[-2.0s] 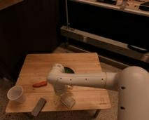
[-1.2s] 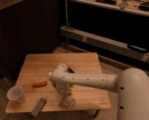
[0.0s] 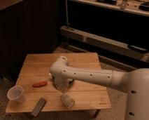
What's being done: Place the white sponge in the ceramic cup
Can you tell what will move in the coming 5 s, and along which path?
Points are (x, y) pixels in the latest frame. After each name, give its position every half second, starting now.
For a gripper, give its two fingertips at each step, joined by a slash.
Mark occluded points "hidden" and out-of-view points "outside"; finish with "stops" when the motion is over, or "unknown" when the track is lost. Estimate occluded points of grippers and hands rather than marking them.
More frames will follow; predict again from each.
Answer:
white sponge: (68, 101) (68, 101) (68, 101) (68, 101) (68, 101) (68, 102) (68, 102) (65, 101) (65, 99) (64, 98) (64, 96)
robot's right gripper: (65, 91)/(62, 93) (67, 89)/(58, 98) (69, 87)/(57, 97) (71, 87)/(59, 97) (70, 91)/(59, 102) (70, 92)/(59, 103) (68, 94)/(62, 99) (66, 94)/(64, 96) (65, 91)/(63, 93) (64, 91)/(62, 93) (64, 90)/(62, 92)

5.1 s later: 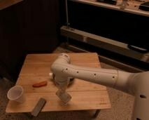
white sponge: (64, 96) (64, 96) (64, 96) (64, 96) (65, 96) (65, 96) (64, 95) (59, 93) (54, 90) (49, 87) (44, 86)
robot's right gripper: (64, 90)/(62, 92) (64, 89)/(62, 91) (64, 89)/(63, 91) (65, 89)/(63, 91) (65, 89)/(63, 91) (65, 89)/(63, 91) (65, 89)/(63, 91) (65, 88)/(63, 91) (57, 86)/(55, 88) (49, 82)/(47, 84) (43, 78)/(41, 80)

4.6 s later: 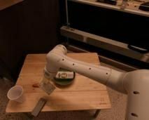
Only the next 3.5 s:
white sponge: (47, 87) (43, 86) (39, 86) (34, 86) (30, 86) (25, 85) (21, 85) (18, 85)
robot's right gripper: (48, 81)/(46, 83) (42, 78)/(40, 80) (35, 75)/(33, 77) (28, 72)/(26, 74) (24, 74)/(22, 76) (22, 76)/(20, 78) (20, 79)/(18, 81) (20, 80)/(18, 82)

